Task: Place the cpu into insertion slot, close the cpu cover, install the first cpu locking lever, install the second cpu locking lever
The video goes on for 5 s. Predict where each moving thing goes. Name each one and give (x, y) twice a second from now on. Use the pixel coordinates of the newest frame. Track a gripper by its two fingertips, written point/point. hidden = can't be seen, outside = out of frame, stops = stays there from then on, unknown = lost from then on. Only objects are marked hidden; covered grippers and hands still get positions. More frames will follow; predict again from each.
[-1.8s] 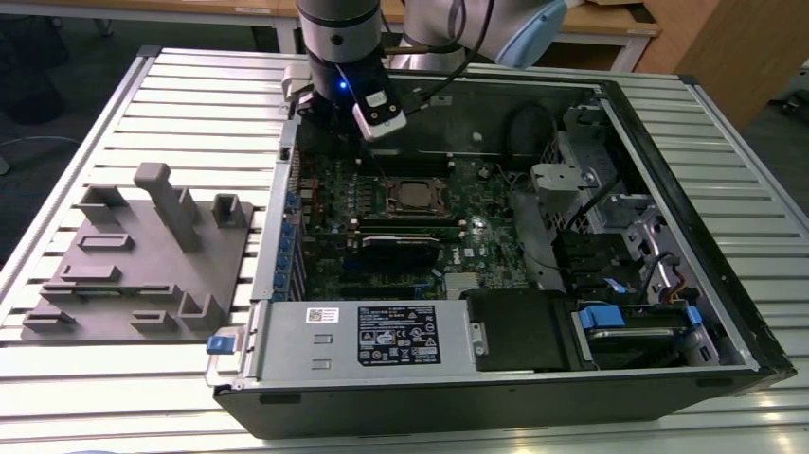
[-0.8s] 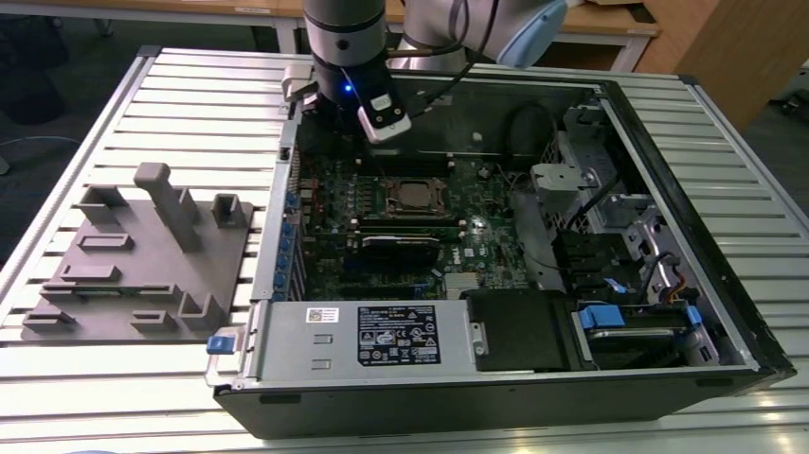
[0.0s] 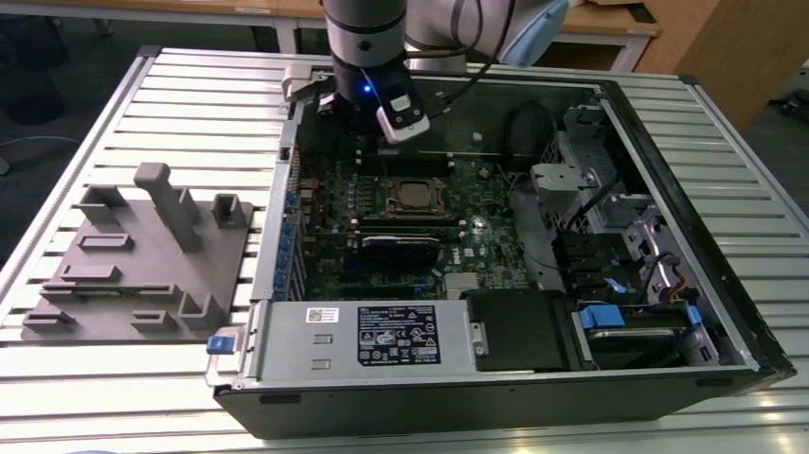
metal CPU locking lever: (382, 154) (391, 158) (399, 162) (408, 166) stops
gripper: (374, 151)/(374, 151) (384, 151)/(383, 151) (389, 151)/(389, 151) stops

